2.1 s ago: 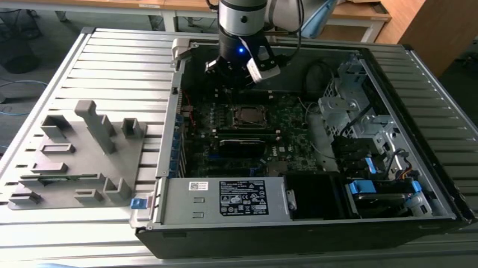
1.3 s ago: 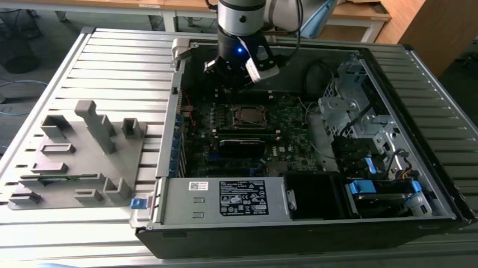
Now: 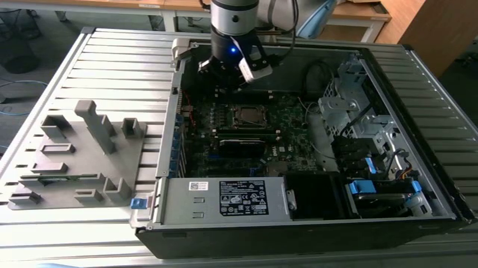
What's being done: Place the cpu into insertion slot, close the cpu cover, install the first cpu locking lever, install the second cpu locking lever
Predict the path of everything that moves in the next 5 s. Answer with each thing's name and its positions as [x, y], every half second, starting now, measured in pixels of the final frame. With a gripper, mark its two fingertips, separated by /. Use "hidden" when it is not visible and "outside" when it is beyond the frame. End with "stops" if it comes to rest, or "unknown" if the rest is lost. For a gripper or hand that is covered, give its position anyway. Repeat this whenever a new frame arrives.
gripper: [231, 100]/[231, 100] [230, 100]/[230, 100] [229, 100]/[228, 100] [228, 100]/[227, 100] [226, 100]/[226, 100] [226, 100]/[226, 100] [226, 98]/[226, 98] [226, 94]/[226, 94] [225, 93]/[224, 93] [222, 93]/[222, 93] [220, 93]/[220, 93]

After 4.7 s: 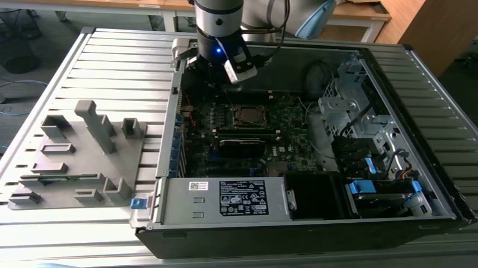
metal cpu locking lever: [227, 97] [227, 97] [227, 97] [227, 97] [227, 97] [227, 97] [228, 96] [230, 94] [233, 93] [242, 97] [246, 98]
gripper: [221, 93]/[221, 93] [220, 92]/[219, 92] [219, 90]/[219, 90] [219, 90]/[219, 90] [219, 88]/[219, 88] [219, 87]/[219, 87] [223, 87]/[223, 87] [227, 87]/[227, 87] [231, 87]/[231, 87] stops

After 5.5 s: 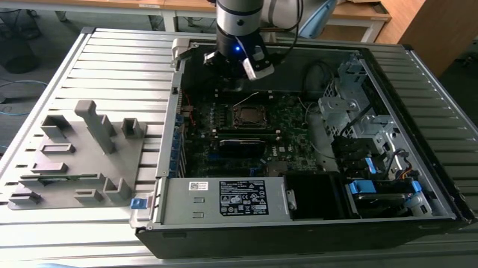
gripper: [234, 87]/[234, 87] [235, 87]/[235, 87] [238, 87]/[238, 87] [240, 88]/[240, 88] [242, 89]/[241, 89] [243, 90]/[242, 90] stops

